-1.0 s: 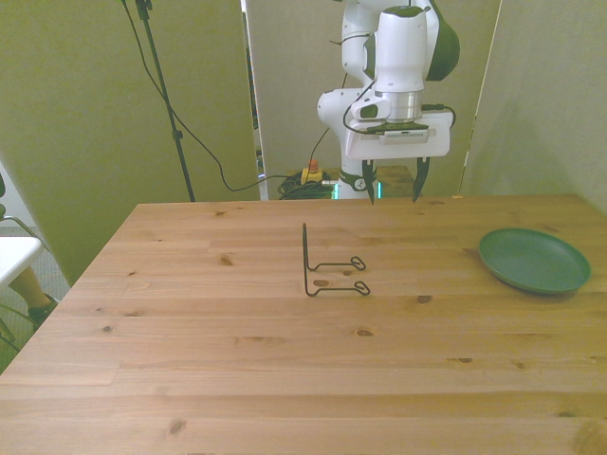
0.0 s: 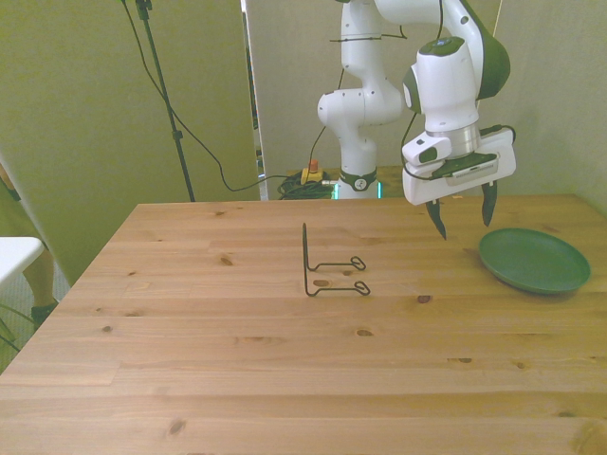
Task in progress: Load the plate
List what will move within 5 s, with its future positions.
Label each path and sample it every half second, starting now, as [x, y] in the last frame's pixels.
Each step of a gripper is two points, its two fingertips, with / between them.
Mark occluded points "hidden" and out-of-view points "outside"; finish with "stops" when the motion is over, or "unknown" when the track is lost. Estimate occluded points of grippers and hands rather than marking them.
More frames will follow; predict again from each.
green plate: [534, 261] [534, 261] [534, 261] [534, 261] [534, 261] [531, 260] [509, 247] [468, 209] [399, 187] [333, 181] [317, 191]
robot gripper: [446, 240]/[487, 227] [455, 259]/[495, 242] [467, 274]/[508, 256] [477, 275]/[513, 257] [482, 273]/[501, 263] [483, 271]/[489, 265] [469, 252]/[474, 248] [429, 191]/[435, 187] [367, 153]/[375, 148] [306, 138]/[314, 134] [294, 145]/[303, 142]

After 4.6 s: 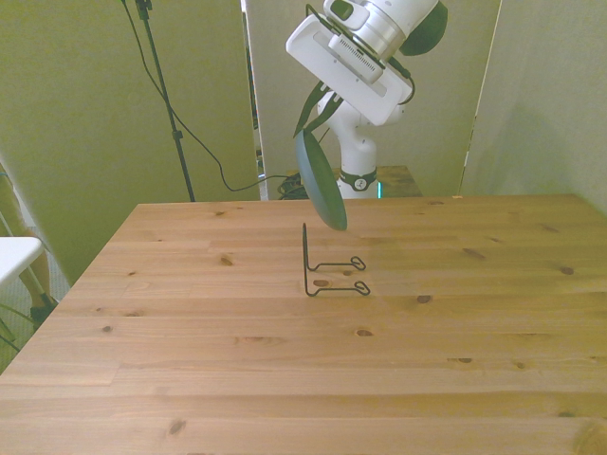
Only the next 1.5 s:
green plate: [321, 180] [316, 194] [313, 210] [321, 231]
robot gripper: [294, 136]/[303, 133] [295, 148]/[304, 145] [296, 161]/[306, 159] [303, 186]/[313, 184]

